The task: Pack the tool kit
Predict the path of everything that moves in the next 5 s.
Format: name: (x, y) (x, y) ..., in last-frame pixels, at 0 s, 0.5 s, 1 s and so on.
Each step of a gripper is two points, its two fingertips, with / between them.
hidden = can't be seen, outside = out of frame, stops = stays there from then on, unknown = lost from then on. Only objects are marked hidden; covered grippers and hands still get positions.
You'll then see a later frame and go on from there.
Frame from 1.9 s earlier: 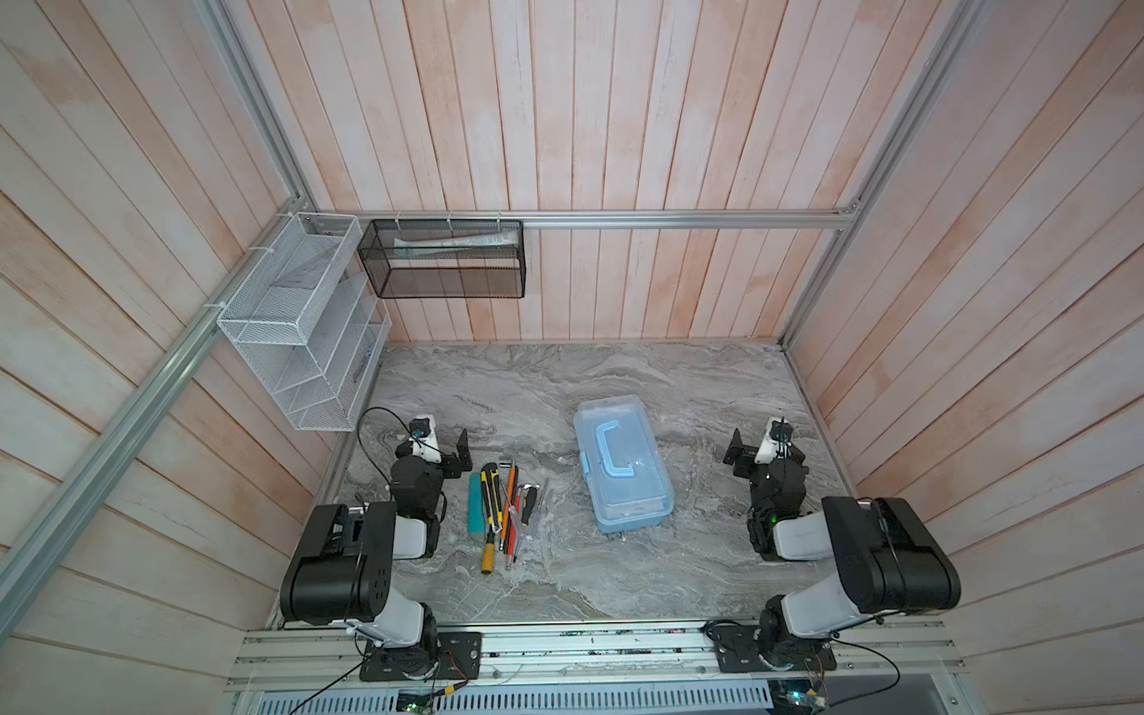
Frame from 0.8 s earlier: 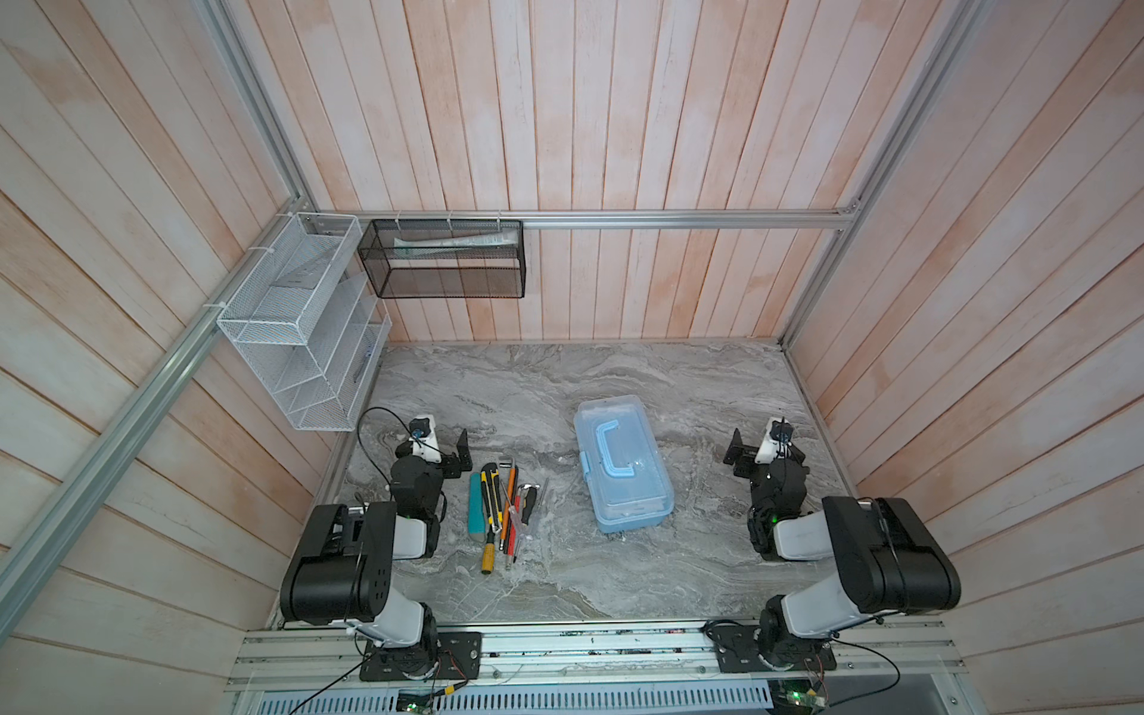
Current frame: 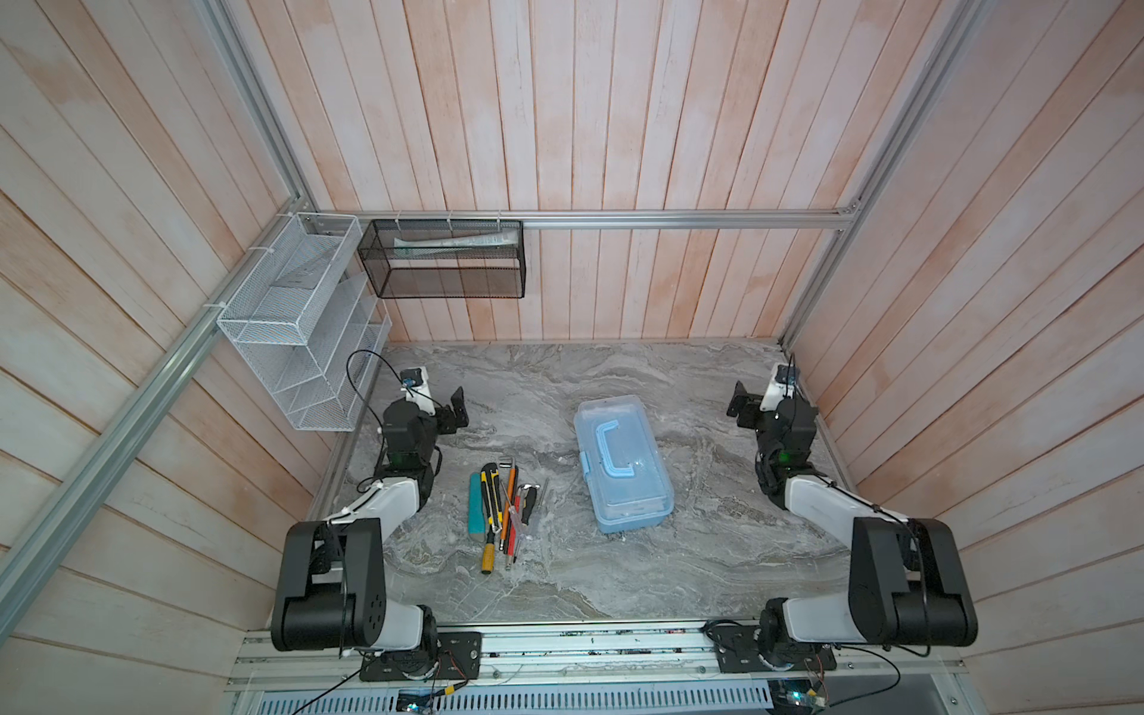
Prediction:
robot's left gripper: (419, 393)/(461, 389) (490, 431)/(524, 427) (522, 463)/(556, 461) (541, 469)/(575, 466) (549, 463)/(582, 461) stops
robot's right gripper: (739, 383)/(781, 389) (651, 394)/(685, 385) (610, 434)/(639, 427) (584, 447)/(609, 444) (577, 445)/(600, 444) (583, 439)/(599, 442) (593, 429)/(602, 434) (598, 424)/(619, 424) (588, 444)/(609, 443) (580, 442)/(598, 444) (604, 426)/(612, 430)

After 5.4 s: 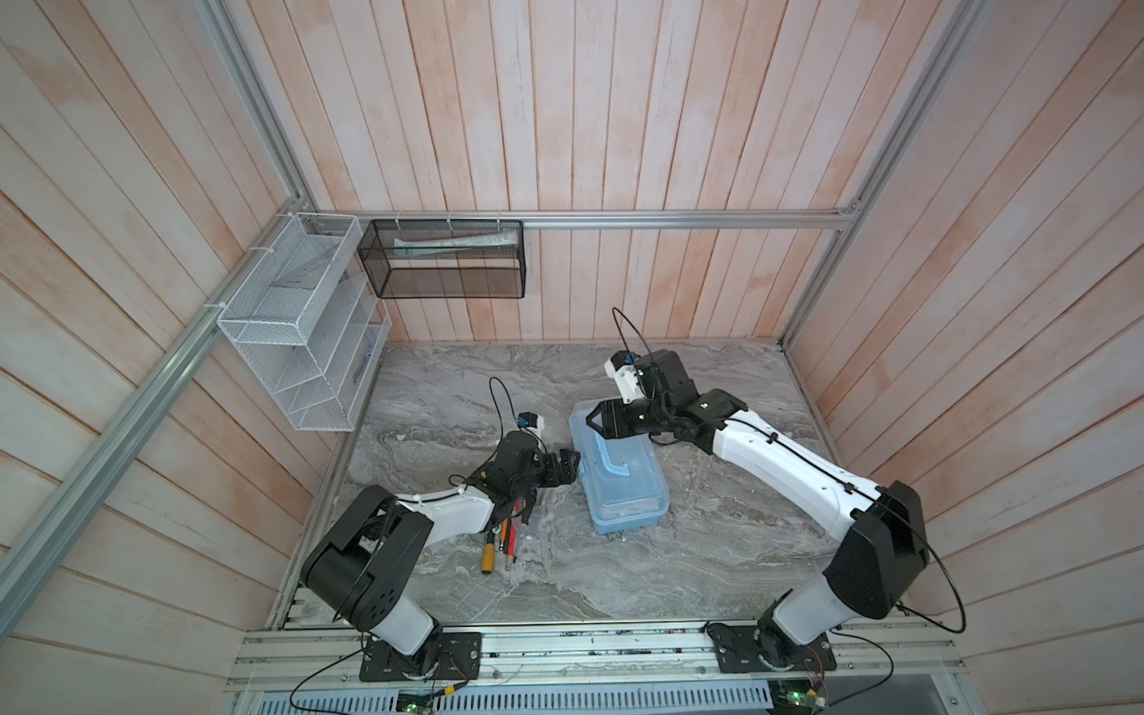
blue toolbox with clear lid: (618, 465) (620, 465) (622, 464) (627, 463) (629, 463) (629, 463) (624, 465) (629, 460) (632, 459) (611, 459) (590, 459)
robot's left gripper: (543, 458)/(579, 456) (542, 459)/(578, 457) (540, 461)/(576, 458) (540, 461)/(576, 459) (536, 460)/(573, 458) (535, 461)/(572, 460) (532, 455)/(570, 454) (527, 436)/(566, 440) (548, 439)/(586, 444) (541, 439)/(580, 442) (538, 447)/(577, 449)
robot's right gripper: (589, 420)/(609, 417) (596, 445)/(617, 437) (600, 444)/(618, 435) (609, 442)/(620, 435) (617, 438)/(625, 434) (623, 439)/(627, 438) (620, 440)/(622, 439) (605, 427)/(606, 427) (647, 434)/(648, 434) (606, 437)/(607, 438) (612, 435)/(613, 435)

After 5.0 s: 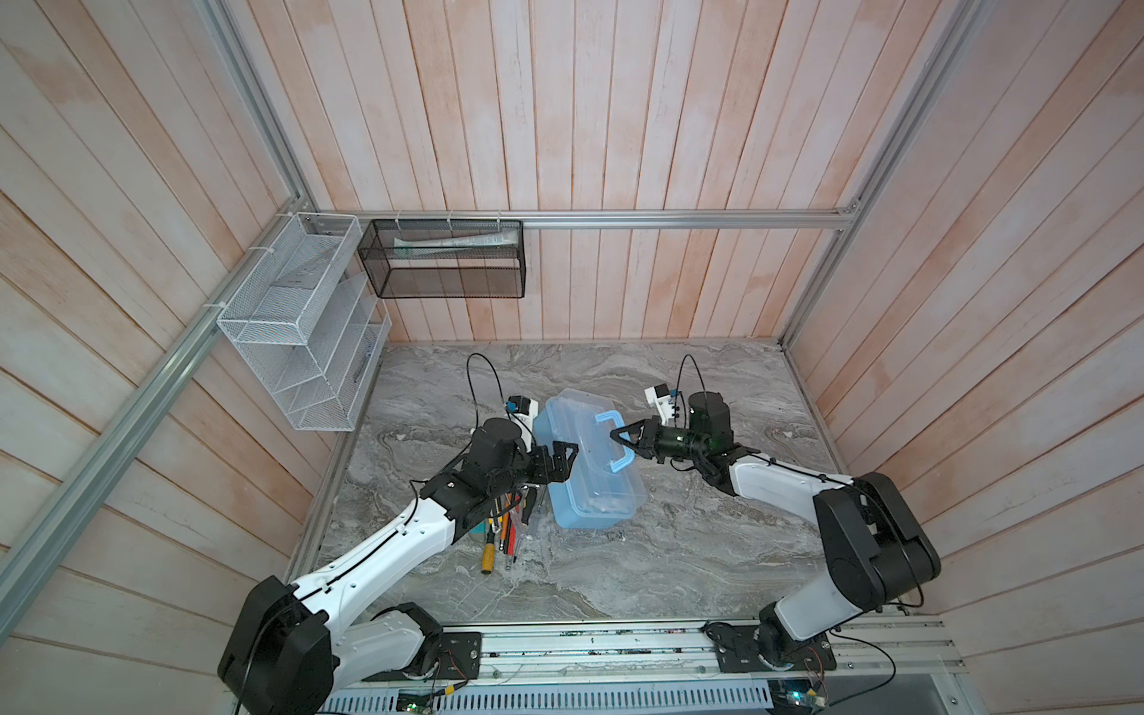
blue toolbox with clear lid: (590, 459) (604, 460) (615, 461) (615, 461) (615, 461) (617, 461) (620, 460) (622, 458) (621, 458) (612, 458) (634, 445)
robot's left gripper: (538, 447)/(577, 449) (553, 450)/(590, 448) (572, 423)/(611, 414) (573, 443)/(613, 434) (579, 444)/(617, 435) (590, 444)/(626, 436) (598, 440)/(631, 432) (600, 439)/(631, 431) (604, 440)/(633, 434) (593, 441)/(625, 438) (554, 439)/(589, 437)
robot's right gripper: (612, 435)/(613, 435) (634, 440)/(634, 441) (640, 444)/(641, 444) (638, 441)/(639, 441) (636, 440)/(637, 441) (636, 440)/(637, 441) (639, 439)/(641, 439) (641, 437)/(642, 437) (640, 437)/(641, 437) (636, 437)/(638, 437) (640, 417)/(641, 417)

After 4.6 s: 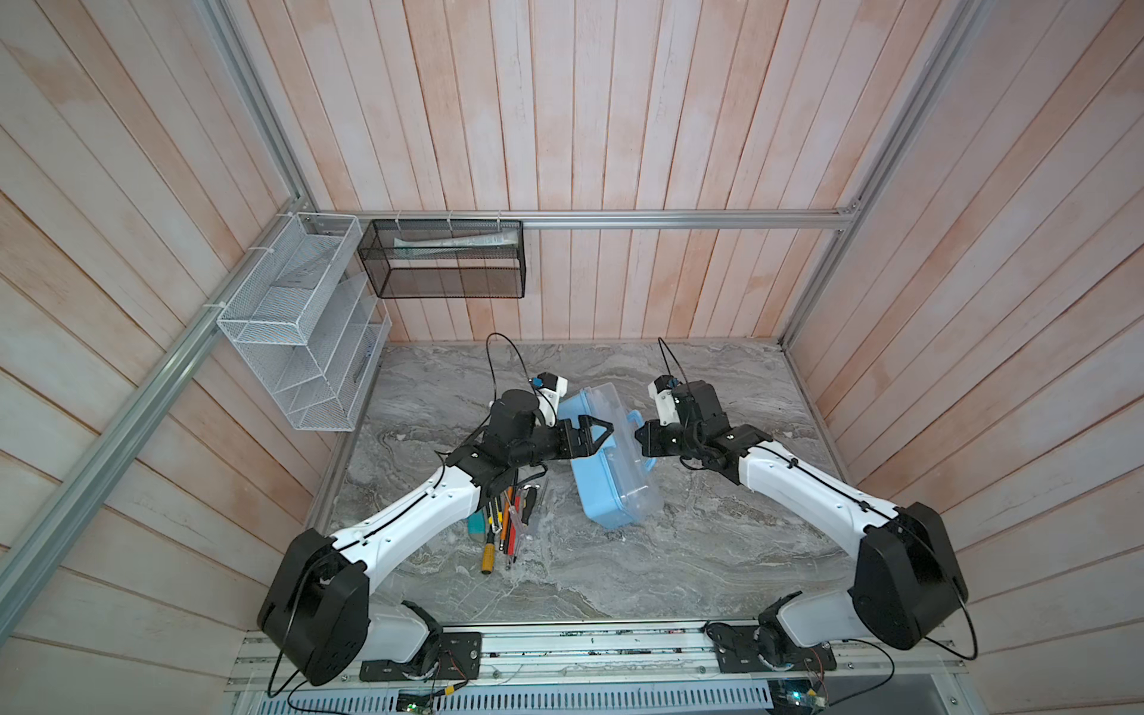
blue toolbox with clear lid: (610, 458) (640, 442) (622, 450) (623, 453) (624, 454) (624, 454) (624, 454) (624, 454) (624, 454) (626, 456) (645, 450)
robot's left gripper: (580, 431)/(612, 428) (552, 446)/(587, 444) (545, 469)/(581, 464) (545, 471)/(581, 466) (549, 465)/(584, 460) stops
robot's right gripper: (637, 433)/(638, 433) (641, 417)/(643, 417) (638, 419)/(639, 419) (637, 421)/(638, 422) (636, 423)/(637, 423) (636, 423)/(638, 423) (637, 422)/(638, 423) (637, 422)/(638, 423) (636, 423)/(638, 423) (638, 423)/(640, 424) (692, 414)/(694, 415)

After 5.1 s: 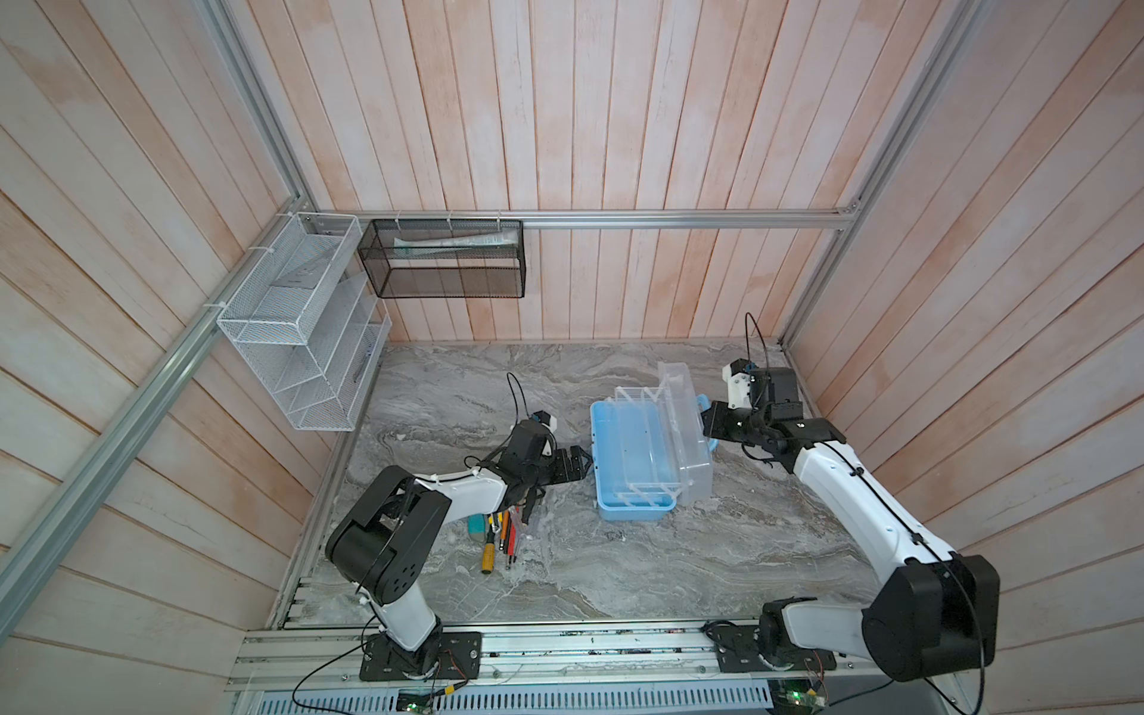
blue toolbox with clear lid: (651, 449) (686, 454) (668, 457) stops
robot's left gripper: (558, 466)/(591, 460) (567, 468)/(600, 464) (571, 454)/(605, 451) (576, 462)/(609, 460) (579, 467)/(612, 464) (587, 464)/(619, 462) stops
robot's right gripper: (703, 417)/(704, 418) (717, 434)/(719, 435) (689, 425)/(690, 426) (682, 423)/(683, 424) (680, 424)/(681, 425) (680, 424)/(681, 425) (680, 425)/(681, 425) (680, 425)/(682, 426) (723, 421)/(731, 424) (727, 425)/(742, 429) (657, 432)/(677, 431)

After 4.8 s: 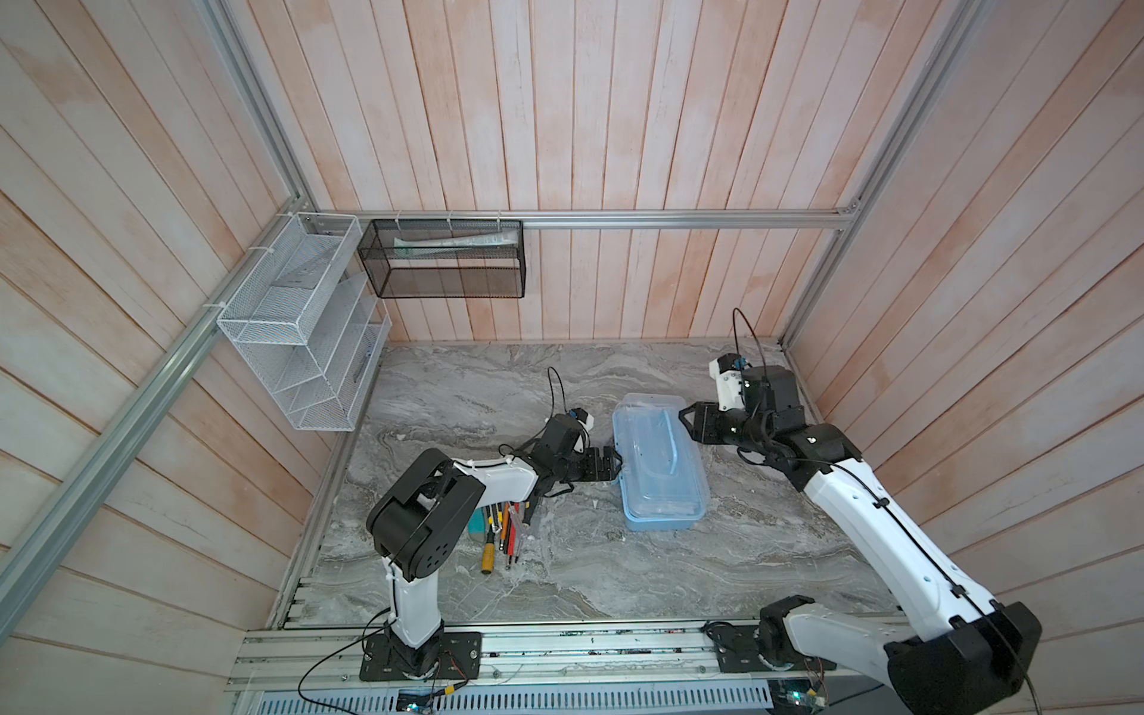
blue toolbox with clear lid: (660, 461) (660, 461) (674, 454) (686, 456) (696, 459) stops
robot's left gripper: (591, 465)/(624, 463) (591, 465)/(624, 463) (593, 463)/(626, 461) (592, 462)/(625, 460) (593, 461)/(625, 460) (577, 438)/(614, 439) (443, 450)/(484, 433) (421, 462)/(463, 445) stops
robot's right gripper: (680, 415)/(699, 415) (668, 439)/(668, 439) (720, 428)/(721, 428) (763, 445)/(785, 452) (781, 425)/(805, 434) (703, 420)/(723, 422) (563, 476)/(580, 472) (533, 508)/(550, 500) (533, 517)/(548, 510) (545, 518)/(553, 513) (559, 501)/(562, 500)

